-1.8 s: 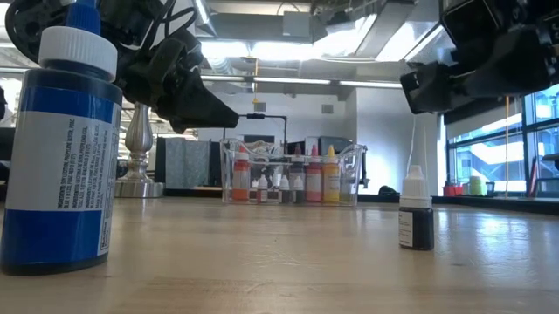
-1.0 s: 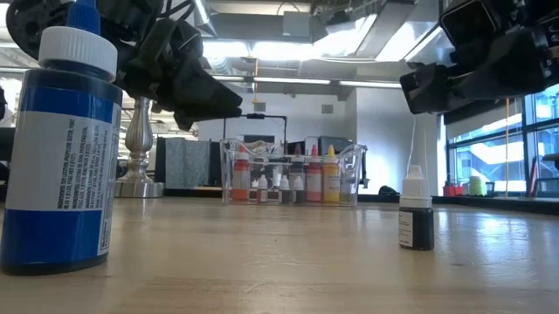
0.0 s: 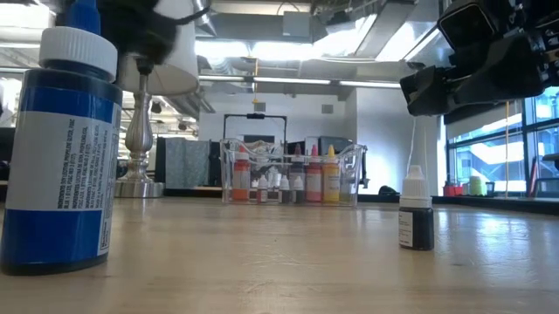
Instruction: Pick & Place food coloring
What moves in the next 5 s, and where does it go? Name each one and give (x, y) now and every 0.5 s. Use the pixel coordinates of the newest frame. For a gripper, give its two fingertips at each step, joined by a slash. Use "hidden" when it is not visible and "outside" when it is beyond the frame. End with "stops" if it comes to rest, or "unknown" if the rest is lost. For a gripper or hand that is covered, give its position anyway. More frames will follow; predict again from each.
robot's left gripper: (99, 122)/(110, 109) outside outside outside outside outside outside outside outside (149, 87)/(151, 81) (269, 87)/(271, 85)
robot's right gripper: (454, 98)/(411, 109) (453, 96)/(410, 107) (449, 90)/(407, 102) (445, 86)/(404, 98) (426, 91)/(395, 106) (426, 89)/(395, 106) (426, 89)/(395, 106) (426, 89)/(395, 106) (426, 88)/(395, 105) (421, 81)/(389, 93) (444, 121)/(408, 128)

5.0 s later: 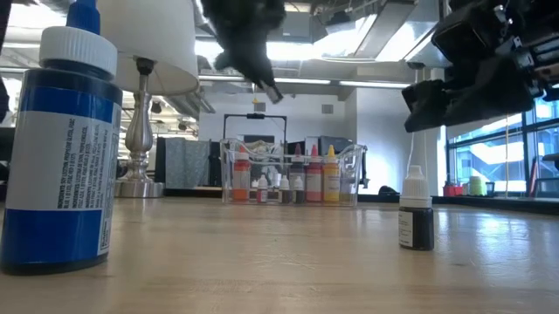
small dark white-capped bottle: (269, 87) (272, 131) (261, 150) (251, 170) (247, 181) (246, 185) stops
robot's left gripper: (269, 87)/(271, 85) (272, 129)/(274, 129) (248, 144)/(250, 144) (247, 165)/(249, 166) (249, 170)/(253, 171) (249, 170)/(253, 171) (275, 110)/(278, 108) (275, 82)/(273, 74) (288, 34)/(282, 18) (284, 46)/(276, 11) (185, 85)/(179, 71)
robot's right gripper: (444, 121)/(408, 128) (447, 126)/(411, 135) (448, 127)/(412, 135) (448, 128)/(412, 136) (449, 129)/(413, 137) (450, 131)/(414, 139) (451, 133)/(414, 140) (454, 137)/(417, 143) (450, 131)/(413, 137) (450, 132)/(413, 137) (449, 100)/(408, 110)

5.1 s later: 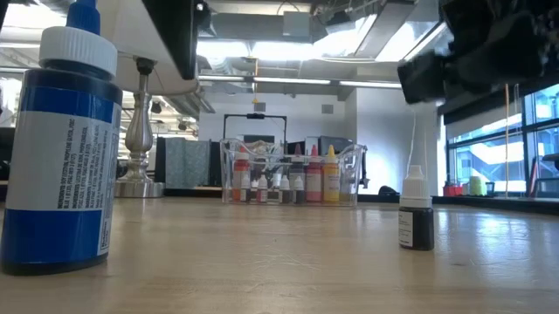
small dark white-capped bottle: (416, 209) (416, 209) (416, 209) (416, 209) (416, 209) (416, 209) (416, 209) (414, 177) (369, 130) (312, 107) (318, 163)
robot's left gripper: (187, 78)/(180, 66) (203, 64)/(195, 41) (199, 107)/(193, 93) stops
robot's right gripper: (452, 70)/(406, 86) (464, 38)/(409, 56) (446, 97)/(389, 113) (445, 185)/(388, 185) (450, 180)/(387, 180) (452, 213)/(395, 210) (438, 209)/(394, 206) (420, 184)/(400, 184) (363, 104)/(353, 105) (315, 115)/(314, 115) (318, 172)/(316, 172)

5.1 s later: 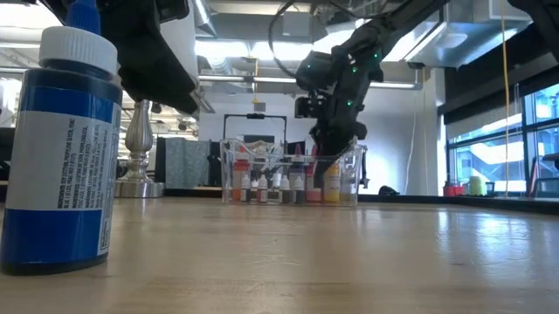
small dark white-capped bottle: (319, 174) (315, 182) (312, 189) stops
robot's left gripper: (196, 109)/(191, 91) (197, 107)/(190, 92) (197, 108)/(190, 92) (197, 107)/(190, 92) (199, 106)/(192, 92) (217, 87)/(213, 67) (218, 88)/(215, 63) (233, 19)/outside outside outside (144, 55)/outside
robot's right gripper: (318, 175)/(316, 175) (318, 176)/(316, 176) (315, 178)/(313, 178) (317, 171)/(315, 170) (310, 96)/(306, 99) (350, 86)/(342, 89) (349, 93)/(342, 95) (350, 101)/(343, 102) (352, 104)/(345, 105) (365, 120)/(357, 121) (365, 121)/(358, 123)

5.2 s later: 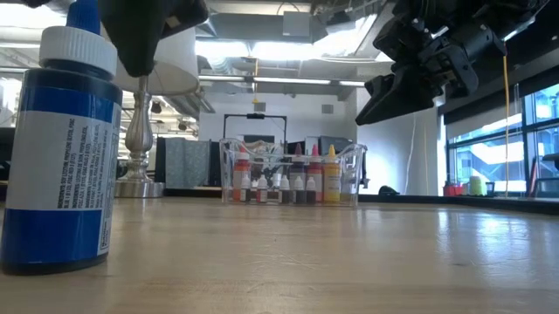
large blue food coloring bottle: (63, 142) (63, 142) (63, 142) (63, 142) (63, 142) (67, 142) (114, 137) (188, 131) (262, 124) (275, 139) (272, 160)
robot's left gripper: (136, 72)/(39, 6) (136, 100)/(42, 51) (132, 106)/(51, 53) (144, 96)/(66, 32) (118, 100)/(18, 42) (114, 99)/(36, 60) (132, 84)/(102, 65) (242, 74)/(246, 70) (271, 96)/(278, 96) (264, 135)/(271, 134) (266, 151)/(274, 151)
robot's right gripper: (366, 121)/(358, 122) (369, 125)/(361, 126) (369, 125)/(361, 126) (369, 125)/(361, 126) (369, 125)/(361, 126) (369, 125)/(361, 126) (369, 125)/(361, 126) (362, 131)/(357, 130) (376, 147)/(370, 145) (382, 152)/(376, 150) (377, 148)/(371, 146)

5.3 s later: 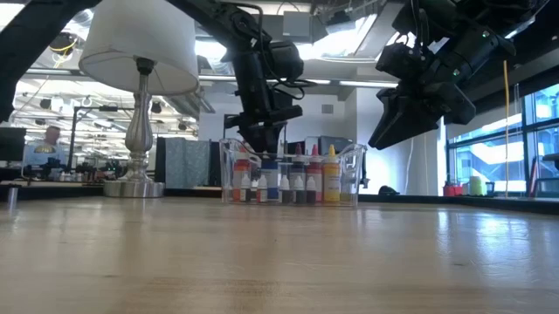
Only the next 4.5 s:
robot's left gripper: (265, 159)/(273, 159) (262, 159)/(272, 159) (265, 146)/(274, 145) (274, 95)/(281, 92) (265, 48)/(264, 36) outside outside outside (239, 0)/outside outside
robot's right gripper: (377, 148)/(371, 146) (377, 148)/(371, 146) (377, 148)/(371, 146) (405, 151)/(395, 151) (444, 102)/(424, 105) outside/(542, 36) outside/(552, 139) outside outside outside

